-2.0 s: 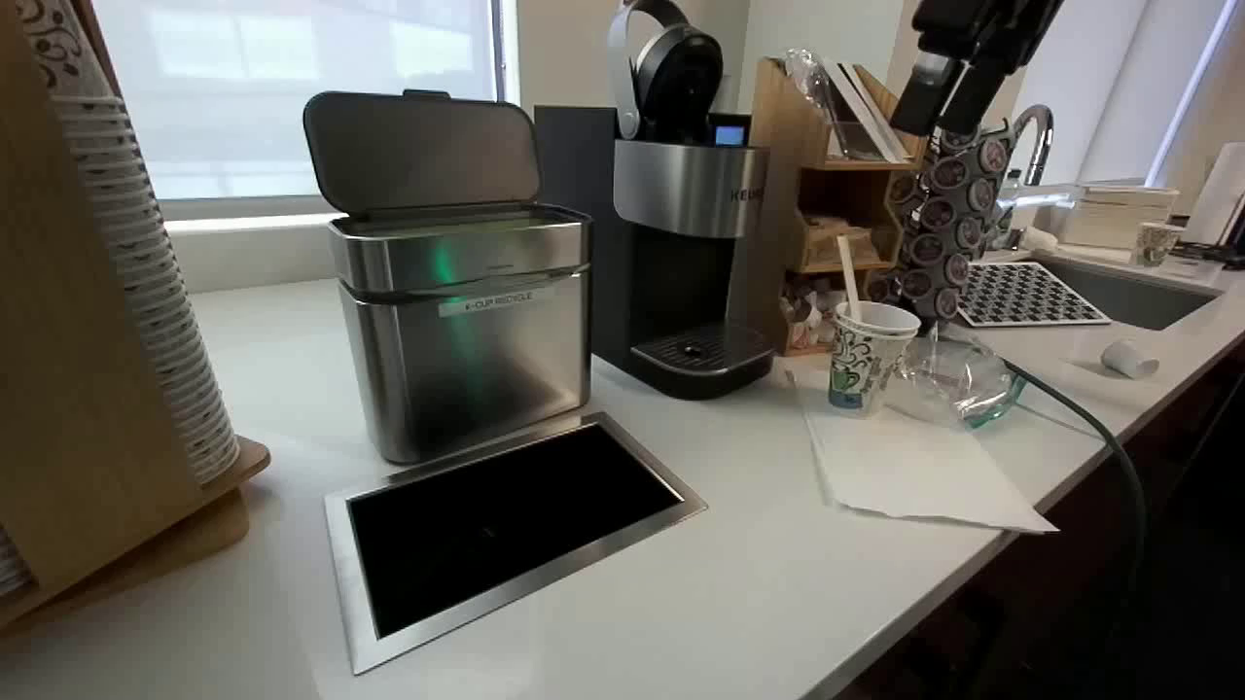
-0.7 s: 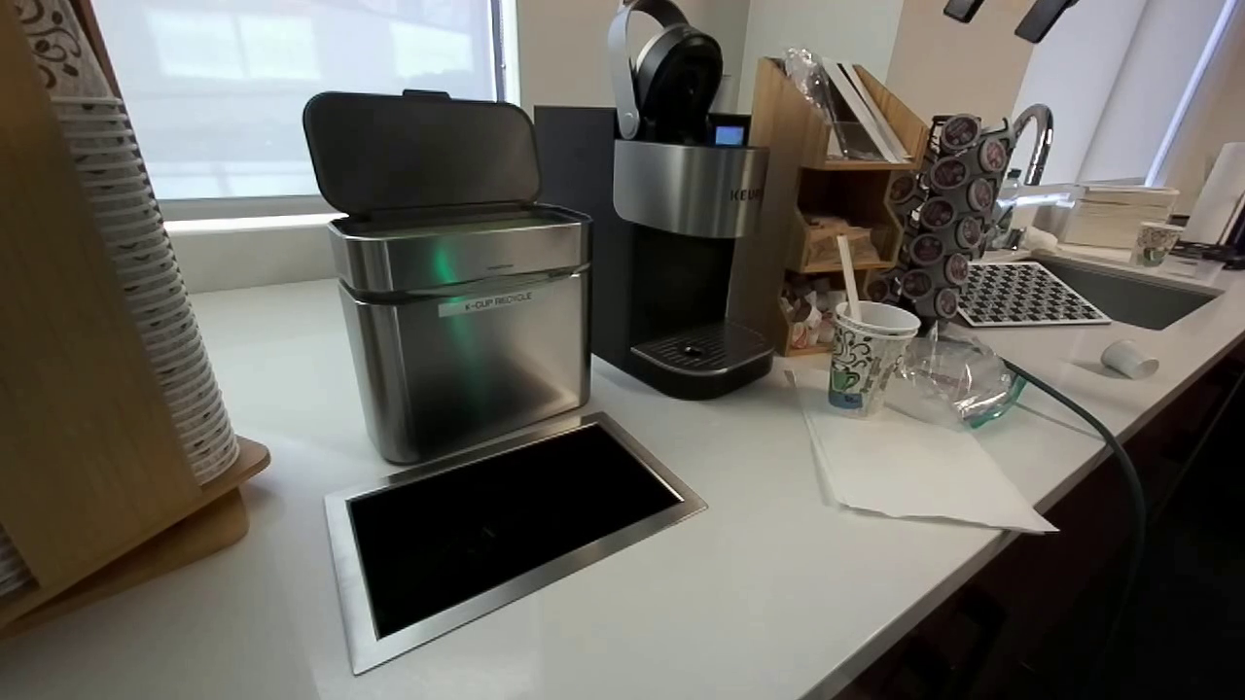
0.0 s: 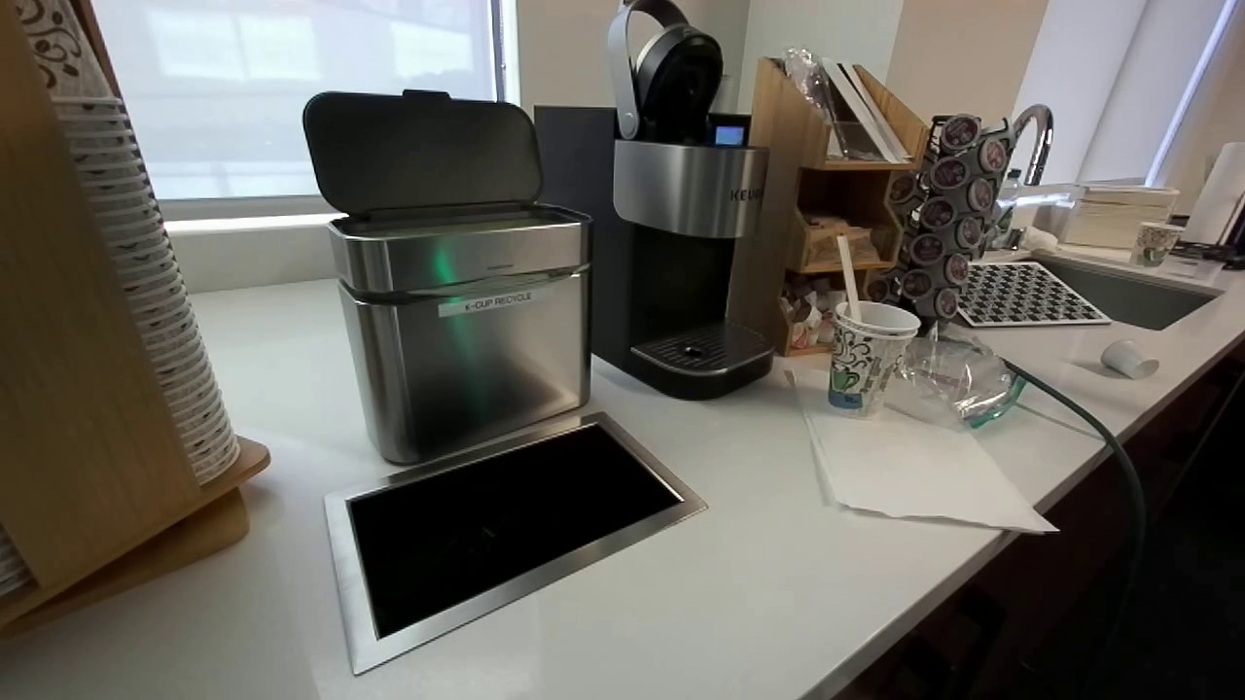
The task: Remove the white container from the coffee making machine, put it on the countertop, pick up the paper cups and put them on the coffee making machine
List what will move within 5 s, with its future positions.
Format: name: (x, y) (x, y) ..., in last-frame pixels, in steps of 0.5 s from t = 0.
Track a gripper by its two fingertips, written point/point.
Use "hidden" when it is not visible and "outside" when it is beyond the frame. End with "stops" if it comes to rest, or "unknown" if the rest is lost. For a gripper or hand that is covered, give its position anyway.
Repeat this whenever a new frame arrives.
gripper: outside outside (840, 8)/(786, 4) (834, 12)/(782, 8) (807, 54)/(763, 51) (783, 56)/(743, 58) (759, 68)/(722, 71) (750, 71)/(716, 74) (745, 73)/(710, 77) (736, 81)/(711, 85) (732, 85)/(712, 88)

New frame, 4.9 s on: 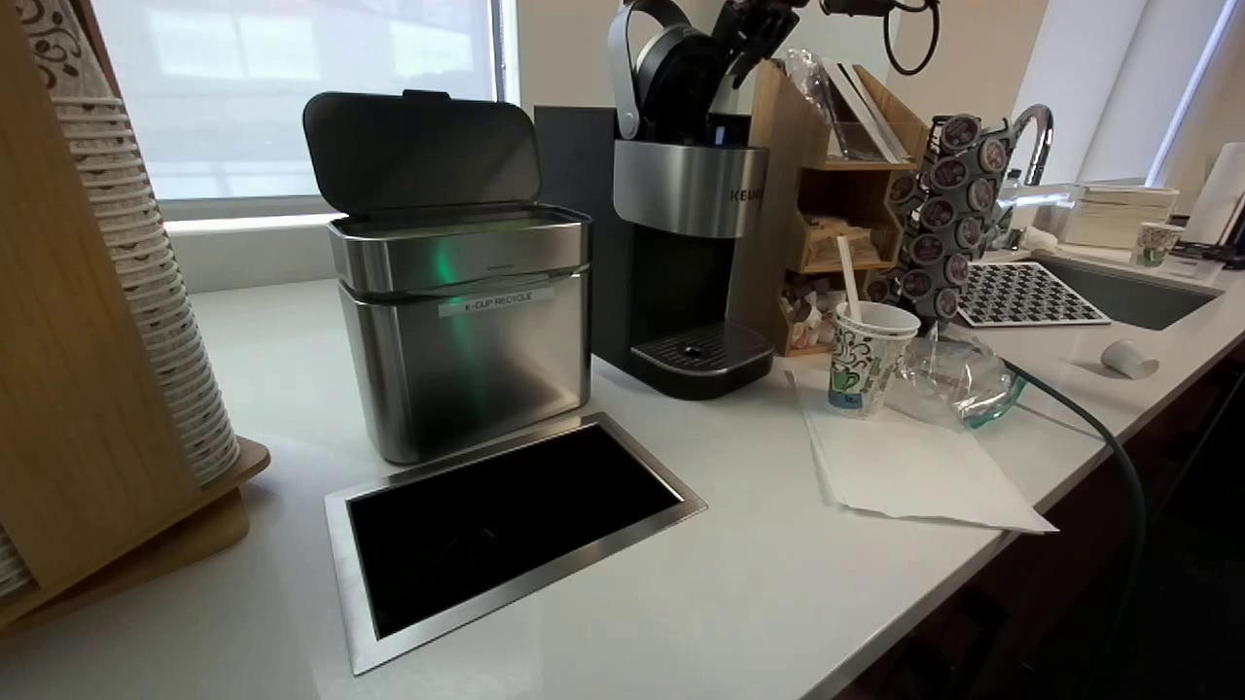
white coffee pod container: (733, 93) (734, 93) (739, 91) (760, 93) (785, 97) (843, 112) (918, 138) (998, 170) (1040, 210) (1061, 262) (1068, 279)
gripper: (733, 84)/(711, 87) (732, 85)/(712, 88) (733, 79)/(711, 80) (752, 72)/(729, 72) (806, 90)/(783, 90) (865, 105)/(839, 103) (944, 133)/(913, 130) (1024, 169)/(987, 162) (1070, 211)/(1027, 203) (1095, 269)/(1049, 259) (1102, 290)/(1056, 279)

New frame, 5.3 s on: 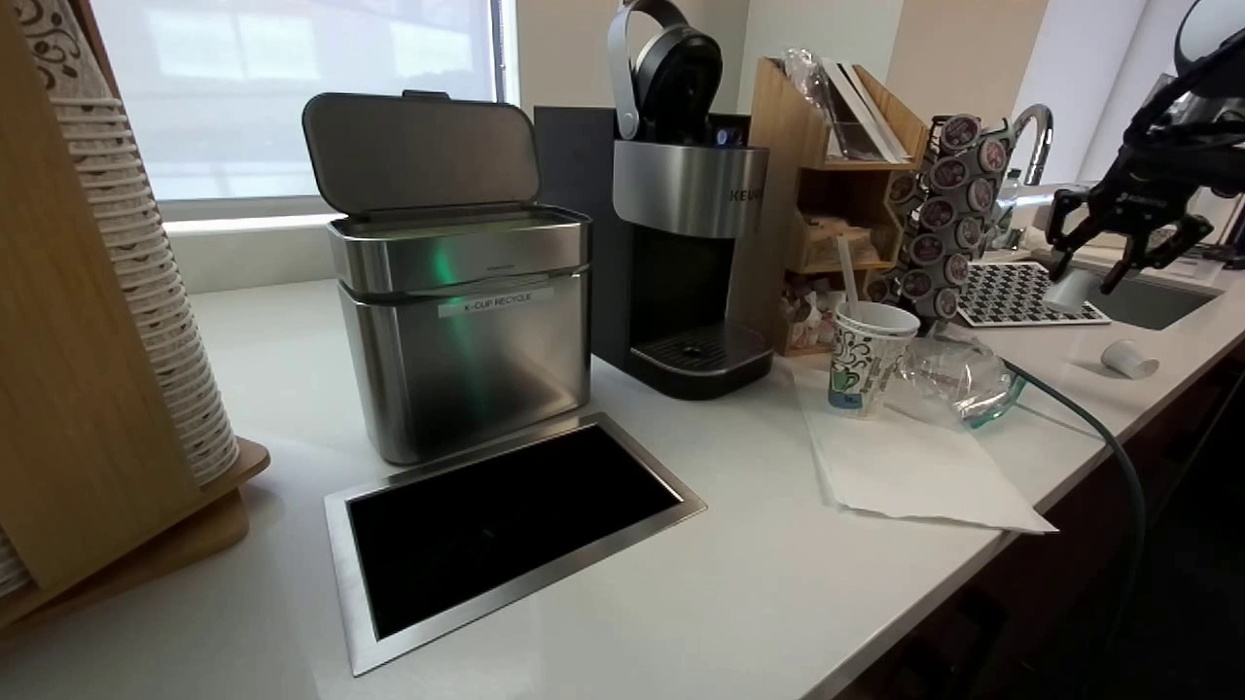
white coffee pod container: (1072, 290) (1093, 295) (1114, 314) (1104, 327) (1088, 339) (1072, 354) (1064, 364) stops
gripper: (1102, 290)/(1056, 279) (1120, 293)/(1072, 282) (1148, 312)/(1098, 303) (1140, 327)/(1091, 319) (1115, 336)/(1069, 330) (1102, 346)/(1055, 341) (1117, 340)/(1036, 332) (1124, 316)/(1044, 306) (1135, 284)/(1054, 269) (1160, 252)/(1074, 233) (1200, 233)/(1108, 212)

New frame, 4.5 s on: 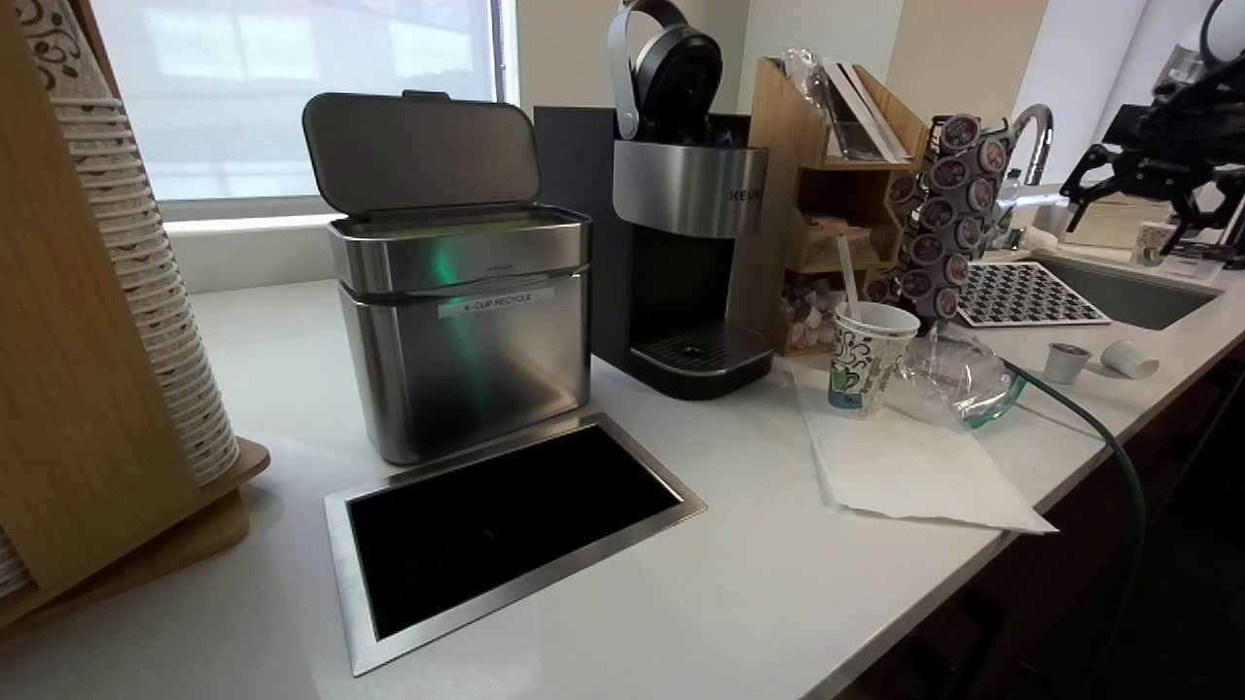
gripper: (1163, 250)/(1076, 230) (1202, 232)/(1110, 211) (1219, 219)/(1124, 204) (1208, 218)/(1117, 205) (1170, 223)/(1086, 212) (1077, 249)/(1002, 242) (1030, 285)/(959, 282) (1004, 306)/(935, 302) (983, 315)/(918, 309) (959, 322)/(896, 313) (935, 336)/(905, 332)

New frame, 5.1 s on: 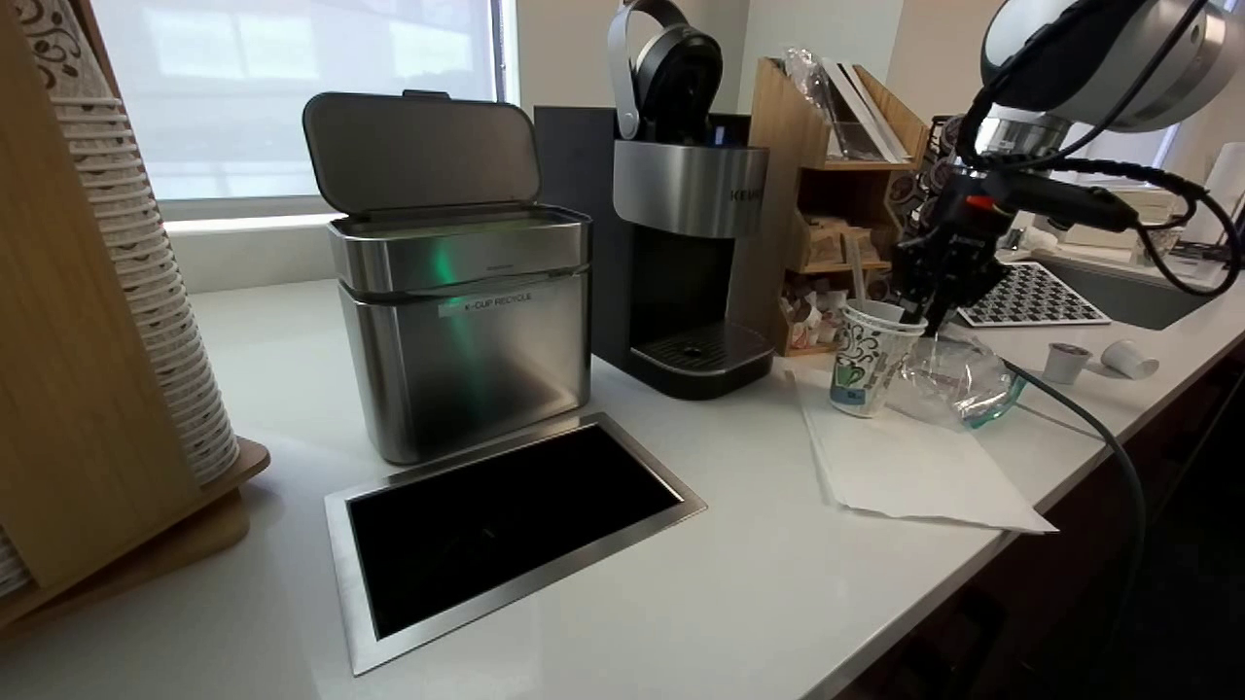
stacked patterned paper cups with straw: (871, 354) (860, 326) (889, 261) (943, 180) (950, 111) (941, 80) (930, 52) (901, 48) (872, 44) (843, 41) (818, 41)
gripper: (927, 335)/(907, 332) (906, 304)/(902, 303) (938, 241)/(934, 239) (1007, 157)/(1003, 155) (1009, 96)/(1005, 94) (1007, 86)/(1003, 84) (991, 21)/(987, 19) outside (906, 9)/(902, 7) (903, 8)/(899, 6) (868, 7)/(864, 6)

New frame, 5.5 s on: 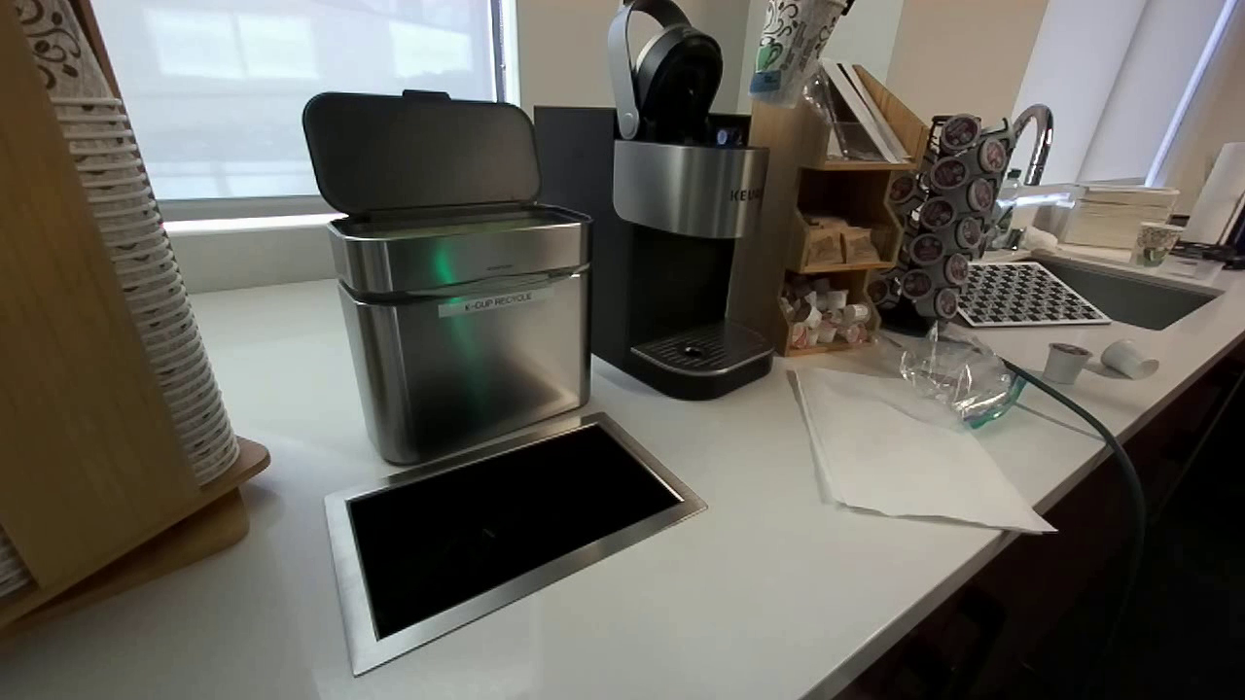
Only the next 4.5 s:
stacked patterned paper cups with straw: (794, 41) (770, 41) (747, 41) (739, 47) (731, 51) (722, 53) stops
gripper: (841, 14)/(838, 12) (809, 9)/(806, 8) (793, 10)/(790, 8) (781, 20)/(778, 18) (774, 23)/(771, 22) (784, 30)/(754, 17) (797, 27)/(745, 5) (795, 14)/outside outside outside

